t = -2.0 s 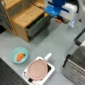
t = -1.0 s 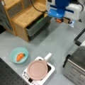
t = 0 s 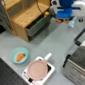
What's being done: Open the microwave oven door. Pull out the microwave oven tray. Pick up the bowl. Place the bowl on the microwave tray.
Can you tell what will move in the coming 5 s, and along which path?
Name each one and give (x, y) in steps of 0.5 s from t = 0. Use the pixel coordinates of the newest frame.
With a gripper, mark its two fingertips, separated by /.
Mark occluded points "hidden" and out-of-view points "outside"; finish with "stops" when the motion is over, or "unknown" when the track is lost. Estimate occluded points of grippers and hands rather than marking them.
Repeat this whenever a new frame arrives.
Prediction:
glass oven door with black frame: (80, 44) (80, 44) (80, 44) (80, 44) (80, 44) (80, 44) (80, 44) (80, 44) (78, 43) (75, 42) (74, 41)
gripper: (67, 20)/(80, 21) (74, 21)/outside (80, 22)/outside (84, 24)/outside outside outside outside outside outside (78, 34)/outside (75, 34)/outside

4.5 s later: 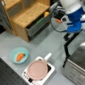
glass oven door with black frame: (75, 42) (74, 41) (72, 41) (71, 41) (70, 41) (69, 42) (69, 42) (68, 43) stops
gripper: (78, 34)/outside (75, 34)/outside (71, 35)/(82, 32) (66, 37)/(76, 34) (63, 39)/(72, 36) (62, 39)/(71, 36) (58, 39)/(67, 36) (56, 39)/(64, 36) (56, 39)/(64, 35) (57, 39)/(65, 34) (60, 37)/(68, 32)

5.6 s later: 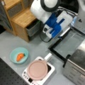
gripper: (64, 37)/(72, 30) (67, 38)/(76, 29) (72, 39)/(80, 30) (76, 42)/(84, 32) (80, 44)/outside (83, 47)/outside (82, 48)/outside (82, 50)/outside (84, 51)/outside outside outside

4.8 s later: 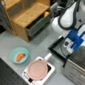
silver oven tray: hidden hidden hidden hidden (84, 52) (81, 50) (79, 49) (79, 48) (78, 48) (78, 48) (78, 48)
gripper: outside outside outside outside (83, 46)/(84, 44) (79, 44)/(81, 42) (77, 43)/(79, 42) (76, 43)/(78, 41) (76, 43)/(78, 41) (75, 42)/(77, 41) (75, 42)/(77, 41)

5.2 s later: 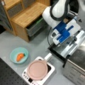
gripper: (72, 43)/(76, 41) (67, 46)/(76, 40) (63, 43)/(73, 36) (62, 37)/(72, 31) (58, 32)/(70, 28) (55, 29)/(67, 27) (51, 27)/(64, 27) (49, 27)/(61, 29) (46, 29)/(58, 33) (37, 28)/(49, 32) (28, 30)/(39, 35)

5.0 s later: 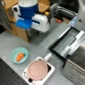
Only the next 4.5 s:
gripper: (28, 30)/(39, 35) (20, 33)/(30, 38) (12, 35)/(22, 40) (8, 36)/(18, 41) (7, 37)/(17, 42) (7, 40)/(16, 44) (7, 42)/(16, 46) (7, 43)/(16, 47) (7, 45)/(16, 49) (8, 47)/(16, 51)

